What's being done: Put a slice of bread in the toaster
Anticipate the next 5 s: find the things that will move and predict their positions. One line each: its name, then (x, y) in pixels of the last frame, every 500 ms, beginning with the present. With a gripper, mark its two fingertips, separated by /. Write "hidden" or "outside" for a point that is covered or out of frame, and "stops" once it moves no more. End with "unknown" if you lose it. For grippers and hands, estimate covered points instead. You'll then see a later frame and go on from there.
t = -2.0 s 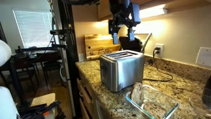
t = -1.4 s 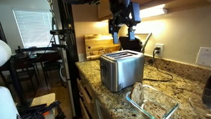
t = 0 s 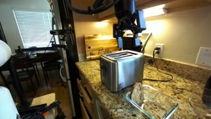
gripper: (137, 46)/(121, 48) (139, 47)/(123, 49) (138, 56)/(124, 55) (142, 62)/(127, 60) (150, 71)/(134, 67) (152, 74)/(136, 69) (150, 75)/(134, 70) (147, 78)/(131, 71) (145, 81)/(130, 73) (143, 83)/(128, 75) (144, 85)/(129, 77)

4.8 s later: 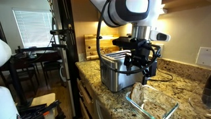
slice of bread: (137, 95) (137, 95) (137, 95) (137, 95) (137, 95) (137, 95) (138, 95) (139, 95) (140, 95) (142, 91) (144, 85)
gripper: (143, 84)/(129, 76) (144, 87)/(130, 78) (145, 88)/(130, 79) (145, 90)/(130, 80) (145, 92)/(131, 82) (146, 94)/(131, 83) (147, 96)/(133, 85) (146, 96)/(136, 89) (143, 94)/(140, 92) (144, 90)/(142, 89) (147, 80)/(145, 79)

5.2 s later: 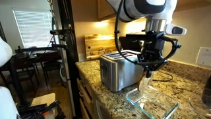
slice of bread: (145, 82) (145, 74) (142, 66) (141, 60) (138, 55) (131, 49) (122, 45) (118, 45) (117, 46) (118, 46) (120, 47)
gripper: (148, 78)/(145, 77) (147, 71)/(145, 70) (144, 62)/(141, 61) (143, 56)/(141, 56) (140, 51)/(138, 50) (133, 45)/(131, 45) (122, 40)/(120, 41) (118, 41)/(117, 41) (118, 41)/(117, 42) (118, 43)/(117, 43) (120, 43)/(119, 43)

